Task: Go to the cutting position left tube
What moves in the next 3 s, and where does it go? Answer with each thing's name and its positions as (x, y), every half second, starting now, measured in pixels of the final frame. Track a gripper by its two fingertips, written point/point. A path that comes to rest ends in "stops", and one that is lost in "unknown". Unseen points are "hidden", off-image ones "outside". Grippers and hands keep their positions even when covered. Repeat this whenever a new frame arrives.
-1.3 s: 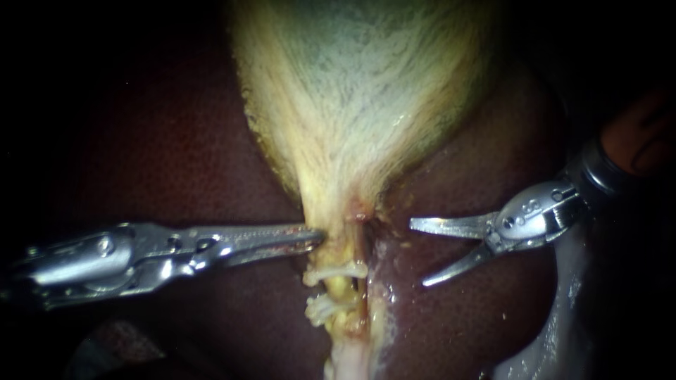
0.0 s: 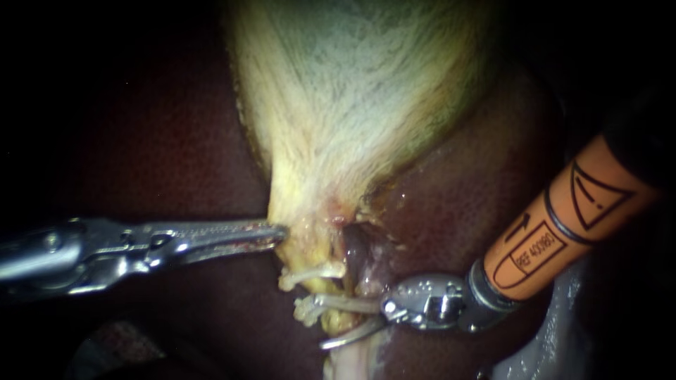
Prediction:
right gripper: (319, 301)/(321, 346) (322, 289)/(324, 335) (326, 277)/(327, 324) (328, 268)/(329, 315) (323, 277)/(321, 322) (311, 291)/(305, 336) (303, 296)/(297, 340)

